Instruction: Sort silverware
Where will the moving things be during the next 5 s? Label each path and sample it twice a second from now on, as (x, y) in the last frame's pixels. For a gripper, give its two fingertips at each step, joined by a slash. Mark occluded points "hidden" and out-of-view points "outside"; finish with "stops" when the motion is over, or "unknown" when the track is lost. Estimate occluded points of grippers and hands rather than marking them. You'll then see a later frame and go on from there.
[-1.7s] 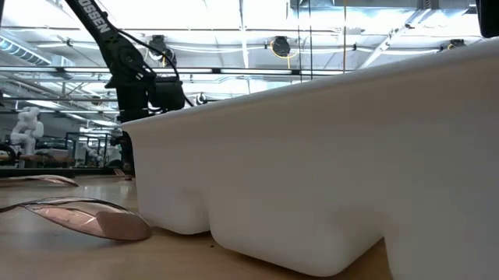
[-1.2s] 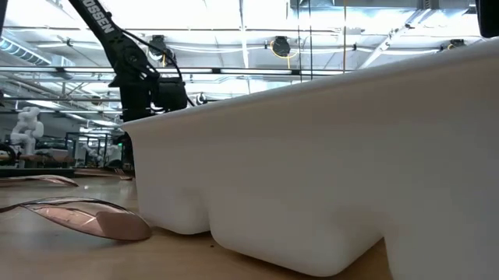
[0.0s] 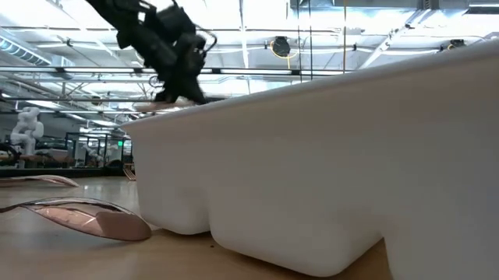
copper knife: (164, 105) (222, 88) (281, 71) (339, 54) hidden hidden hidden hidden hidden hidden hidden
robot's left gripper: (205, 105)/(205, 105) (241, 42)/(241, 42) (303, 28)/(303, 27) (381, 54)/(381, 53) (378, 121)/(378, 121) (375, 137)/(377, 134) (382, 120)/(396, 96) (227, 34)/(231, 25) (53, 92)/(63, 91) (14, 141)/(33, 145) (3, 159)/(33, 162)

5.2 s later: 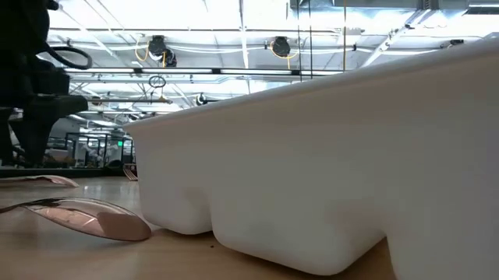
copper knife: (9, 184) (9, 184) (9, 184) (9, 184) (12, 179) (25, 155) (79, 99) (166, 49) (248, 24) hidden hidden
robot's left gripper: (8, 159)/(38, 162) outside/(30, 183) (9, 193)/(29, 196) (22, 188)/(33, 190) (30, 183)/(42, 185) (63, 161)/(74, 162) (135, 111)/(144, 109) (222, 73)/(231, 65) (299, 46)/(307, 32) (369, 78)/(382, 63) (377, 136)/(391, 124)

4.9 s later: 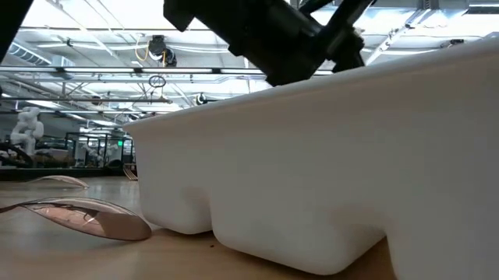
robot's left gripper: (379, 133)/(393, 121) (374, 148)/(401, 124) (397, 70)/(432, 24) (238, 108)/(255, 102) (243, 145)/(261, 137) (214, 174)/(228, 171) (166, 174)/(183, 165) (181, 182)/(202, 167) (180, 201)/(195, 193) (193, 197)/(194, 197) (203, 148)/(203, 148)

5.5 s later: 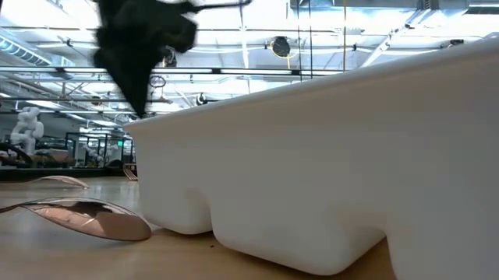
robot's left gripper: (143, 117)/(146, 116) (129, 123)/(134, 123) (146, 172)/(157, 166) (166, 172)/(177, 166) (168, 167)/(178, 160) (139, 170)/(165, 157) (151, 194)/(180, 178) (182, 196)/(210, 177) (231, 204)/(257, 178) (275, 195)/(275, 194) (255, 155)/(255, 155)

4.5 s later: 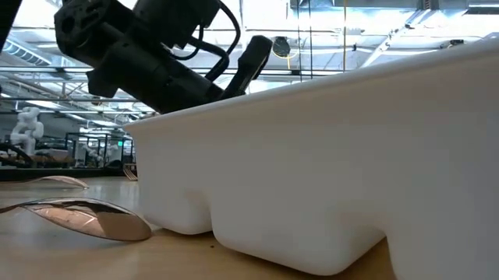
robot's left gripper: (275, 195)/(275, 194) (255, 155)/(255, 155) (240, 162)/(248, 153) (261, 181)/(276, 163) (276, 188)/(292, 168) (282, 205)/(289, 196) (238, 168)/(238, 168) (192, 22)/(192, 19) (146, 1)/outside (144, 13)/(144, 11) (144, 16)/(144, 14)
robot's right gripper: outside outside outside outside outside outside outside (267, 57)/(278, 66) (262, 150)/(280, 153) (274, 191)/(291, 191) (258, 170)/(258, 170)

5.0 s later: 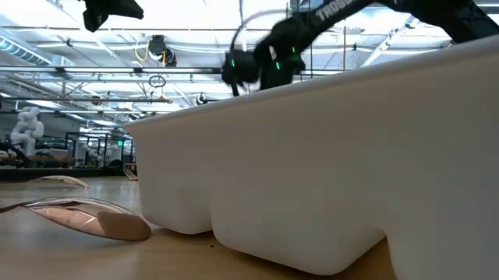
white cutlery tray: (330, 163) (330, 163) (330, 163) (330, 163) (321, 164) (315, 164) (315, 164) (315, 164) (315, 164) (314, 164) (306, 161)
large copper spoon: (78, 217) (78, 217) (78, 217) (78, 217) (78, 217) (78, 217) (78, 217) (78, 217) (78, 217) (76, 218) (64, 222)
robot's left gripper: (144, 16)/(144, 14) (140, 25)/(140, 23) (143, 25)/(144, 23) (147, 32)/(148, 30) (156, 45)/(157, 43) (178, 64)/(180, 63) (179, 67)/(180, 66) (178, 64)/(179, 62) stops
robot's right gripper: (258, 170)/(258, 170) (294, 31)/(294, 31) outside outside (412, 132)/(412, 132) (400, 106)/(400, 106) (489, 117)/(451, 117) outside (474, 142)/(497, 164) (462, 150)/(484, 174) (464, 151)/(472, 162)

